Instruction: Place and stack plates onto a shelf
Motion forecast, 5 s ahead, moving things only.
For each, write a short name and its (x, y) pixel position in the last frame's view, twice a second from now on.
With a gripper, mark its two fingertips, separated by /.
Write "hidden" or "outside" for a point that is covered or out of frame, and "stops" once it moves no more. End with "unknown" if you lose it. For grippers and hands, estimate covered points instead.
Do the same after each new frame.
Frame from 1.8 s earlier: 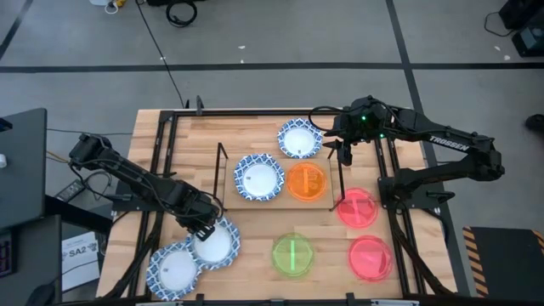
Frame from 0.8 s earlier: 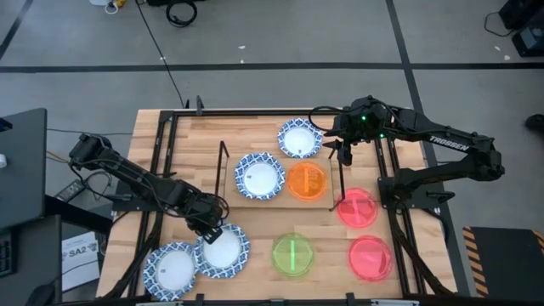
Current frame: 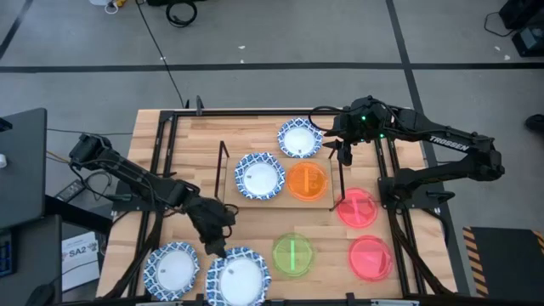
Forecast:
blue patterned paper plate: (239, 280) (265, 257) (281, 200) (279, 163) (273, 156) (261, 161) (262, 169) (261, 173) stops
robot's left gripper: (225, 258)/(226, 259) (249, 237)/(249, 237) (264, 184)/(264, 185) (259, 155)/(259, 155) (250, 145)/(251, 145) (241, 148)/(242, 148) (247, 156)/(248, 156) (246, 159)/(246, 159) (245, 157)/(246, 158) (244, 157)/(245, 158) (242, 153)/(246, 157)

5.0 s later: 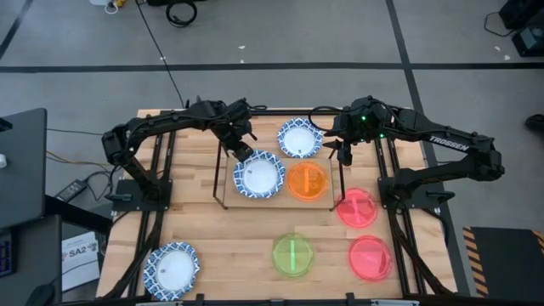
robot's left gripper: (242, 153)/(246, 157) (244, 151)/(249, 156) (244, 142)/(248, 148) (247, 153)/(250, 162) stops
robot's right gripper: (322, 145)/(324, 136) (322, 145)/(324, 136) (332, 149)/(333, 141) (354, 160)/(356, 152) (358, 177)/(360, 170) (356, 186)/(358, 180) (356, 186)/(360, 181) (351, 188)/(356, 184) (352, 191)/(357, 185) stops

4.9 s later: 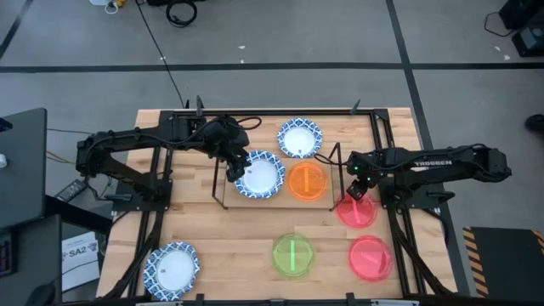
pink plastic plate: (357, 208) (354, 208) (352, 206) (351, 199) (354, 188) (359, 173) (359, 155) (345, 142) (326, 140) (304, 155) (305, 164)
robot's right gripper: (355, 190)/(357, 187) (356, 189)/(356, 189) (355, 187)/(355, 187) (360, 183)/(360, 183) (365, 171)/(365, 171) (371, 157)/(371, 156) (376, 138)/(376, 138) (375, 124)/(375, 124) (335, 119)/(336, 119) (312, 137)/(312, 137) (306, 151)/(306, 151)

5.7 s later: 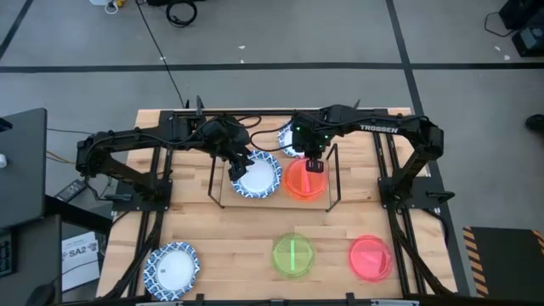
robot's right gripper: (306, 157)/(306, 157) (305, 158)/(305, 158) (305, 158)/(305, 158) (308, 161)/(308, 161) (305, 161)/(305, 160) (304, 161)/(304, 159) (304, 164)/(304, 157) (306, 157)/(306, 149) (305, 135)/(308, 129) (312, 121)/(316, 116) (312, 127)/(316, 123)

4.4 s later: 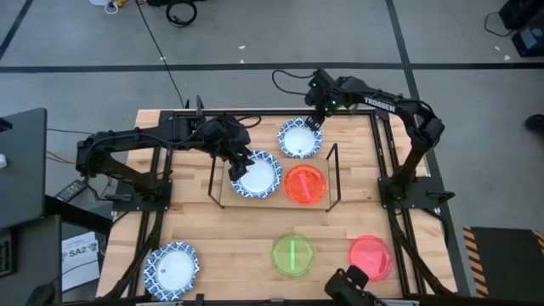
blue patterned paper plate: (300, 139) (300, 139) (300, 139) (301, 137) (301, 135) (300, 133) (300, 131) (299, 130) (295, 119) (286, 115) (270, 133)
robot's left gripper: (251, 154)/(254, 163) (251, 154)/(254, 163) (251, 154)/(254, 163) (251, 154)/(254, 163) (251, 154)/(254, 163) (250, 153)/(252, 162) (234, 156)/(235, 167) (218, 163)/(220, 175) (216, 184)/(216, 195) (216, 193)/(215, 204) (216, 193)/(215, 205)
robot's right gripper: (312, 120)/(316, 115) (311, 127)/(316, 122) (311, 127)/(316, 122) (313, 129)/(317, 126) (315, 128)/(315, 127) (315, 128)/(315, 127) (315, 127)/(316, 127) (314, 122)/(314, 122) (310, 111)/(311, 110) (303, 102)/(303, 102) (283, 120)/(283, 120)

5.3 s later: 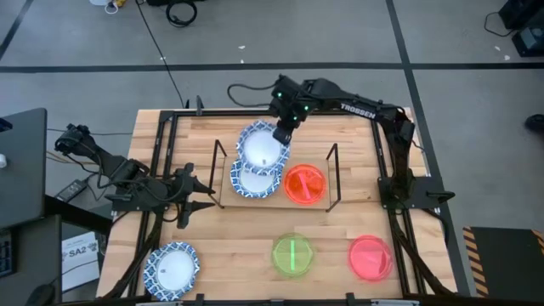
blue patterned paper plate: (263, 148) (258, 160) (256, 165) (256, 166) (256, 167) (255, 167) (256, 168) (256, 168) (256, 168) (256, 169) (256, 173)
robot's right gripper: (277, 133)/(277, 132) (271, 147)/(272, 147) (268, 148)/(268, 147) (266, 151)/(266, 150) (267, 154)/(267, 154) (267, 151)/(267, 150) (266, 153)/(268, 148) (263, 153)/(266, 144) (261, 141)/(265, 133) stops

